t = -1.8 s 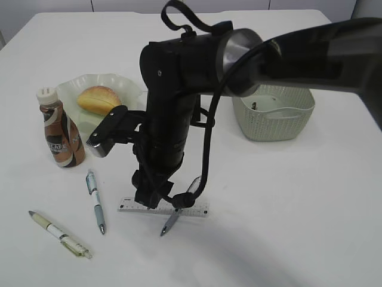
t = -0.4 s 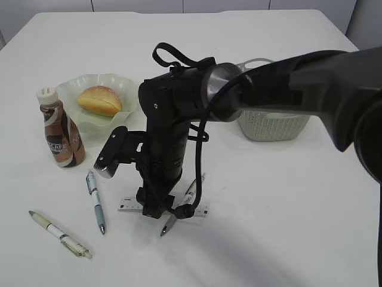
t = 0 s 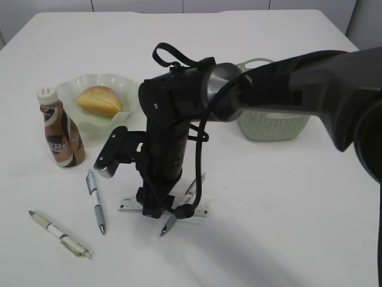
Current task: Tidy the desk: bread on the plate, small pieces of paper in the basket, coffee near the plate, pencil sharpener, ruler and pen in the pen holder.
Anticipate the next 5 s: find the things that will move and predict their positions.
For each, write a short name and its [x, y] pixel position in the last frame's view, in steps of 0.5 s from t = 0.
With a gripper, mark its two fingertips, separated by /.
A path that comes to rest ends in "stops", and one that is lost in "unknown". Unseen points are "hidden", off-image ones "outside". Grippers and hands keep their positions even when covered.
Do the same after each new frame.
clear plastic ruler: [164, 207] [164, 207] [164, 207] [164, 207] [164, 208] [163, 205] [157, 187] [152, 168] [144, 137] [143, 95] [146, 52]
robot's right gripper: [153, 215]/[160, 189] [156, 217]/[162, 193] [156, 217]/[162, 193] [158, 225]/[165, 201] [159, 223]/[164, 203] [161, 219]/[164, 207] [145, 189]/[152, 178] [150, 173]/[158, 163] [141, 147]/[152, 138] [116, 77]/[129, 69] [127, 39]/[143, 31]

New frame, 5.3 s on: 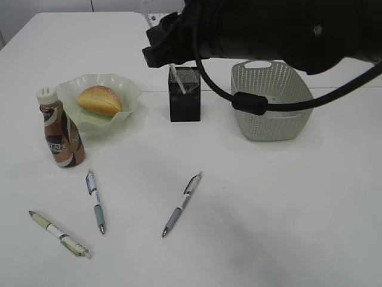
clear plastic ruler: [168, 41] [190, 14] [190, 14] [186, 26] [186, 34] [186, 35] [185, 37] [183, 41] [184, 39] [185, 34] [188, 34]
robot's right gripper: [158, 37]/[172, 29] [175, 3]/outside [186, 4]/[200, 1] [179, 16]/[191, 14] [183, 32]/[195, 30] [180, 39]/[191, 38] [179, 40]/[190, 39] [179, 46]/[190, 45] [178, 46]/[189, 44] [180, 36]/[192, 34] [194, 37]/[205, 36]

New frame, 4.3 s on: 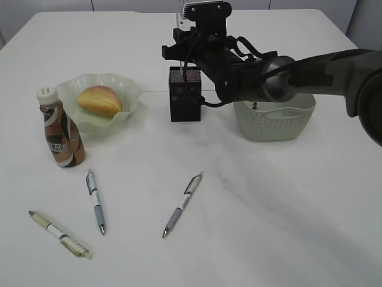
clear plastic ruler: [184, 34] [187, 34] [190, 34] [191, 35] [190, 41] [190, 42] [189, 43] [189, 44] [188, 48] [185, 67] [180, 81]
robot's right gripper: [180, 36]/[191, 35] [191, 36]/[202, 35] [191, 37]/[202, 36] [186, 40]/[196, 38] [184, 44]/[194, 42] [183, 44]/[193, 43] [183, 45]/[193, 43] [182, 47]/[194, 45] [182, 45]/[195, 43] [180, 55]/[194, 51] [180, 56]/[193, 51]

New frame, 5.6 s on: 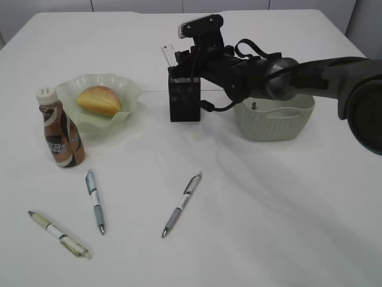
robot's right gripper: [181, 58]/[194, 53] [185, 62]/[198, 57] [196, 51]/[210, 44] [200, 42]/[220, 33] [193, 58]/[218, 45] [209, 69]/[236, 57] [203, 67]/[233, 58] [218, 19]/[258, 25] [237, 101]/[281, 111] [196, 147]/[236, 157] [167, 175]/[203, 189]

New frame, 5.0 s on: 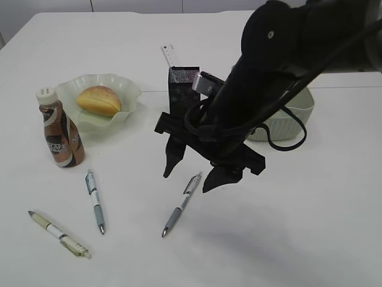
gray and white pen: [182, 204] [182, 204] [182, 204] [182, 204] [182, 204] [182, 204] [183, 205] [189, 205] [186, 166] [182, 127] [183, 86]
robot's right gripper: [167, 175]/[202, 188] [170, 168]/[202, 179] [170, 188]/[201, 196] [174, 203]/[204, 209] [174, 206]/[205, 214] [175, 208]/[205, 215] [177, 208]/[202, 214] [189, 213]/[193, 214] [191, 201]/[195, 200] [186, 147]/[190, 145] [184, 42]/[188, 40]

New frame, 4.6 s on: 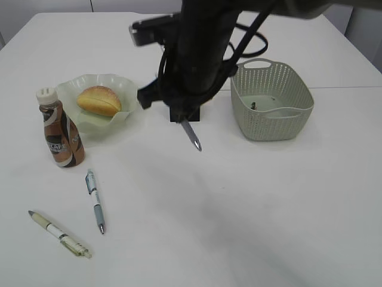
gray and white pen: [181, 117] [184, 75] [187, 33] [188, 13] [189, 23] [190, 39] [189, 44] [188, 61] [187, 89] stops
robot's right gripper: [179, 113]/[183, 112] [185, 36]/[189, 34] outside [182, 13]/[186, 12] [192, 24]/[195, 23] [192, 50]/[195, 49] [191, 53]/[193, 52] [186, 60]/[197, 57] [187, 56]/[204, 51] [209, 25]/[230, 23] [206, 33]/[229, 30]

